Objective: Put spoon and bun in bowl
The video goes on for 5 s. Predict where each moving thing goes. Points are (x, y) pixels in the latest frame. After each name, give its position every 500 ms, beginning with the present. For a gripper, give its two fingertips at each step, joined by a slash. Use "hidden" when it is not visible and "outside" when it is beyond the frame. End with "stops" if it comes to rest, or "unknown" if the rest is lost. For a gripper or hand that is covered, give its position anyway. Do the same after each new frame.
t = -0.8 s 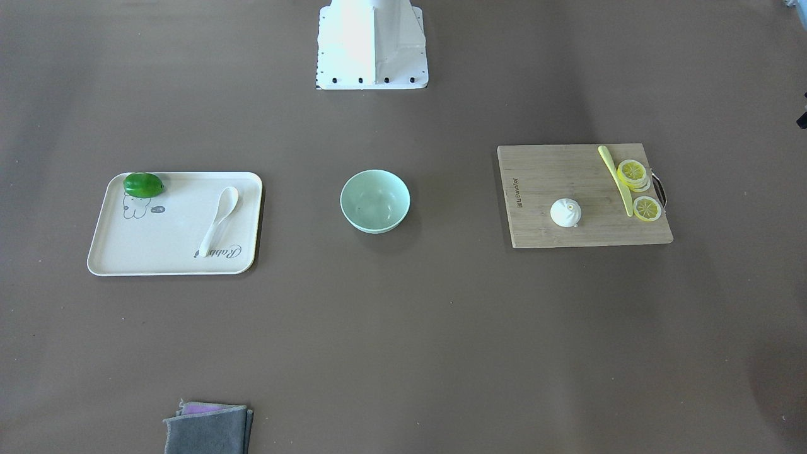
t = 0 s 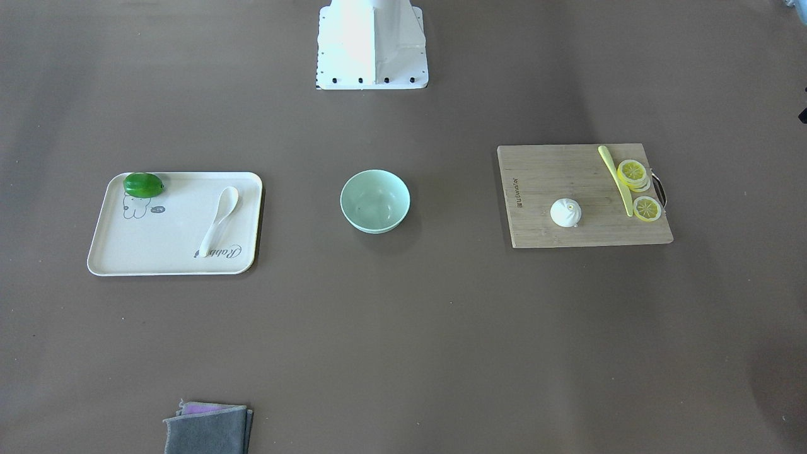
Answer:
white ceramic spoon: (219, 219) (219, 219) (219, 219) (219, 219) (219, 219) (219, 219) (222, 219) (233, 216) (243, 214) (284, 206) (332, 200)
robot's left gripper: outside/(802, 122) outside/(803, 124) outside/(804, 124) outside/(797, 134) (781, 175)/(739, 165) (706, 197)/(667, 189) (674, 213)/(633, 208) (672, 214)/(630, 210) (659, 216)/(619, 214) (614, 213)/(578, 211) (593, 213)/(561, 211)
robot's right gripper: outside outside outside outside outside (146, 199)/(106, 199) (215, 220)/(180, 218) (231, 229)/(204, 227) (235, 223)/(228, 222) (288, 216)/(280, 215) (342, 204)/(334, 204)

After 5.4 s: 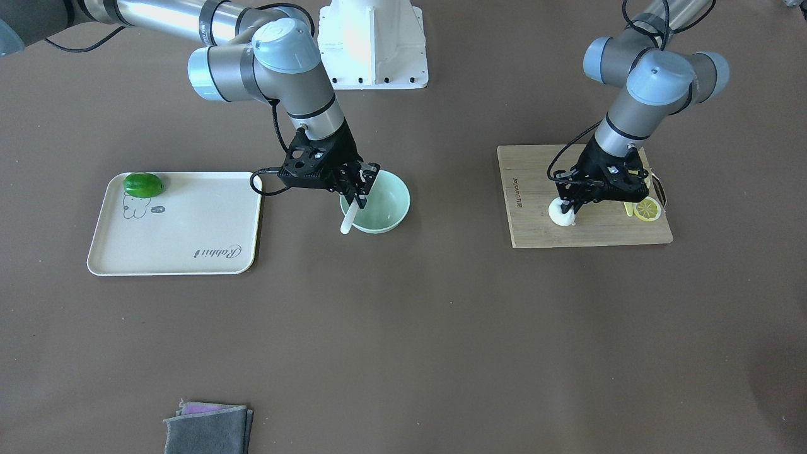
white steamed bun: (562, 212) (483, 200) (430, 198) (392, 203) stops
robot's left gripper: (572, 212)/(562, 211) (498, 203)/(492, 202) (413, 185)/(408, 184) (427, 189)/(397, 184) (577, 208)/(533, 197) (761, 198)/(710, 182) outside/(801, 146) outside stops
robot's right gripper: (364, 206)/(356, 205) (376, 208)/(345, 205) (322, 209)/(278, 207) (220, 201)/(175, 201) (103, 196)/(56, 199) outside outside outside outside stops

